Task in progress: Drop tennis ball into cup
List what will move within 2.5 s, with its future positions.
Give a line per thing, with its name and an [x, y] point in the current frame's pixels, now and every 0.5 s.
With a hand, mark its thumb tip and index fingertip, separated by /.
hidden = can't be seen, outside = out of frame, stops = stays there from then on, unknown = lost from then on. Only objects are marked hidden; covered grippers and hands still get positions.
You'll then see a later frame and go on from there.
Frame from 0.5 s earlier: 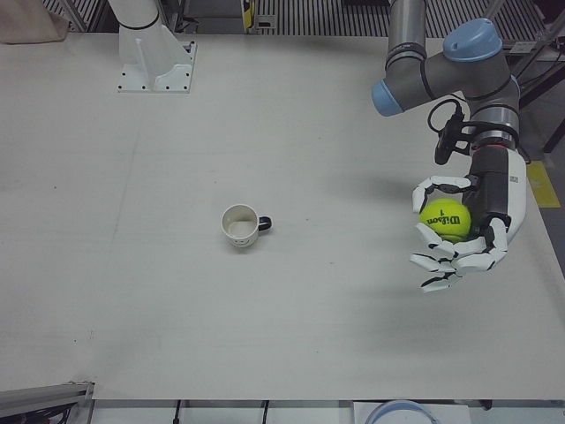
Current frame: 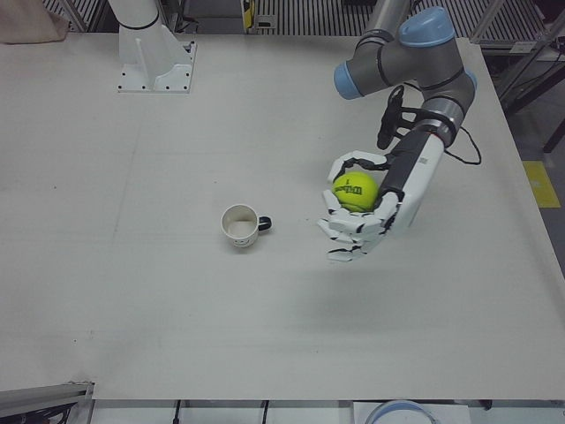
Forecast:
yellow tennis ball: [356, 193] [281, 193] [247, 200] [240, 213] [240, 221] [242, 226]
five-fingered robot hand: [330, 180]/[325, 192] [263, 180]/[257, 190] [230, 182]/[217, 200] [221, 185]/[198, 218] [252, 193]/[232, 237] [299, 201]/[288, 256]

